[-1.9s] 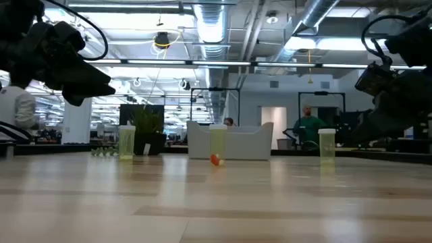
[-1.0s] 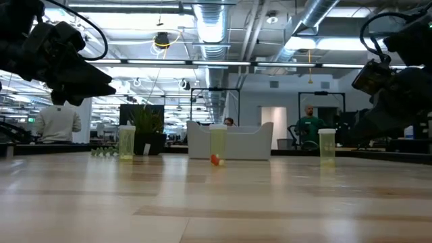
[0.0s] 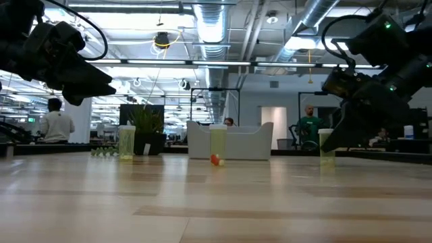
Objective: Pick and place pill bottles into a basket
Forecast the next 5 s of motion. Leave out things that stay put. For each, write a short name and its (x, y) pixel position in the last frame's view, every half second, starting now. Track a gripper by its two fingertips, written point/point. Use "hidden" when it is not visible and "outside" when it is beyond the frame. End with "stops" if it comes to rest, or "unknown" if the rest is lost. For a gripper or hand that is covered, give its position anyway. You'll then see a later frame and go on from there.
yellow pill bottle with white cap: (327, 148) (324, 142) (295, 108) (265, 95) (238, 110) (214, 117) (210, 117) (210, 117) (210, 117) (206, 115) (207, 129)
robot's right gripper: (324, 148)/(318, 151) (321, 148)/(319, 149) (289, 110)/(287, 112) (254, 86)/(254, 88) (229, 112)/(231, 114) (202, 114)/(204, 116) (201, 114)/(203, 117) (202, 115)/(204, 117) (202, 115)/(204, 117) (194, 112)/(197, 115) (201, 128)/(204, 130)

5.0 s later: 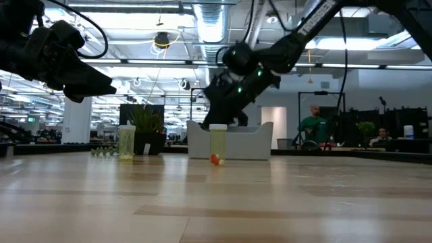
yellow bottle with red pills: (218, 145) (218, 145) (218, 145) (218, 145) (232, 147) (250, 148) (267, 150) (318, 159) stops
robot's right gripper: (201, 128)/(204, 130) (197, 135)/(200, 136) (196, 136)/(202, 137) (192, 105)/(198, 108) (215, 72)/(215, 76) (225, 101)/(223, 107) (215, 128)/(214, 131) (228, 132)/(227, 134) (291, 153)/(286, 152) (303, 131)/(299, 131) (320, 143)/(315, 144)

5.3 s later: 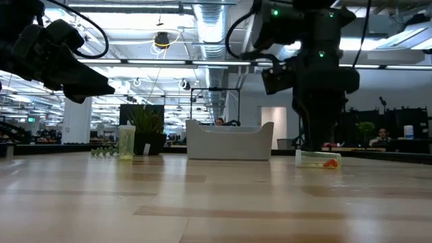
yellow bottle with red pills: (319, 159) (318, 159) (313, 156) (275, 130) (217, 95) (205, 97) (205, 109) (200, 121) (199, 124) (199, 124) hidden
robot's right gripper: (317, 149)/(312, 149) (312, 161)/(308, 160) (310, 166)/(307, 165) (268, 133)/(267, 135) (200, 86)/(202, 89) (195, 92)/(198, 95) (198, 101)/(201, 105) (190, 120)/(194, 123) (189, 119)/(193, 122) (188, 118)/(194, 123) (188, 111)/(196, 117)

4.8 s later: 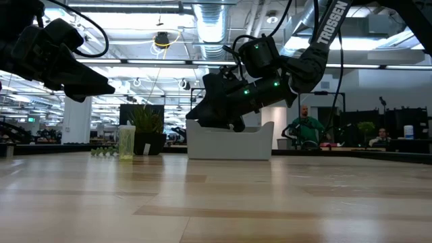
pink pill bottle: hidden hidden hidden hidden hidden hidden hidden hidden (422, 129) (329, 97) (256, 83)
robot's right gripper: (187, 117)/(195, 124) (204, 85)/(209, 92) (290, 47)/(289, 65) (421, 34)/(401, 65) outside outside outside outside outside (284, 73)/(281, 79) (254, 85)/(253, 86)

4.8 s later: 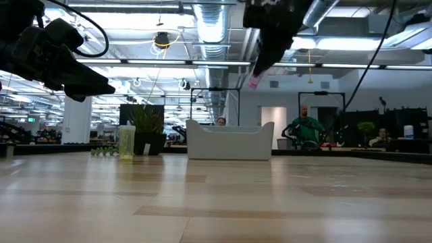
pink pill bottle: (259, 73) (252, 99) (245, 124) hidden hidden hidden hidden hidden hidden hidden hidden
robot's right gripper: (255, 73)/(254, 76) (252, 107)/(252, 108) (247, 125)/(246, 126) (241, 129)/(241, 130) (239, 133)/(238, 134) (240, 139)/(240, 140) (240, 139)/(240, 140) (238, 132)/(238, 133) (199, 50)/(195, 62) outside outside

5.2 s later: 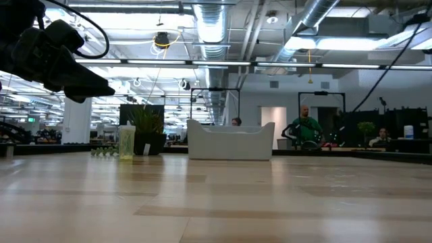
robot's left gripper: (114, 93)/(107, 86) (114, 93)/(107, 86) (114, 92)/(108, 85) (114, 92)/(109, 84) (115, 92)/(110, 83) (115, 92)/(110, 83) (115, 92)/(111, 81) (111, 94)/(104, 84) (105, 127)/(99, 126) (110, 137)/(106, 138) (121, 140)/(119, 140)
robot's right gripper: outside outside outside outside outside outside (415, 18)/(385, 32) stops

